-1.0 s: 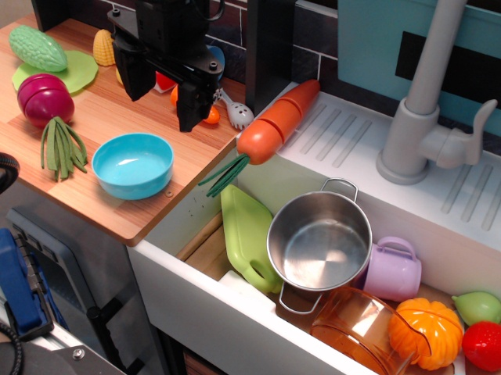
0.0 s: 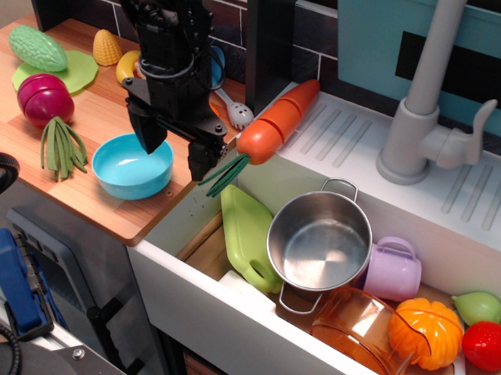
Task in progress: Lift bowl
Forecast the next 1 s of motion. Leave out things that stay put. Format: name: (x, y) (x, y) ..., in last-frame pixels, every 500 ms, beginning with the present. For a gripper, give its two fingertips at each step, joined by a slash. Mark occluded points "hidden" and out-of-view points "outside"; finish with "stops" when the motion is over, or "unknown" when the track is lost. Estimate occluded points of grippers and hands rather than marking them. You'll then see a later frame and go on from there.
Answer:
black robot gripper: (149, 153)/(196, 180) (143, 169)/(187, 193) (146, 181)/(168, 196)

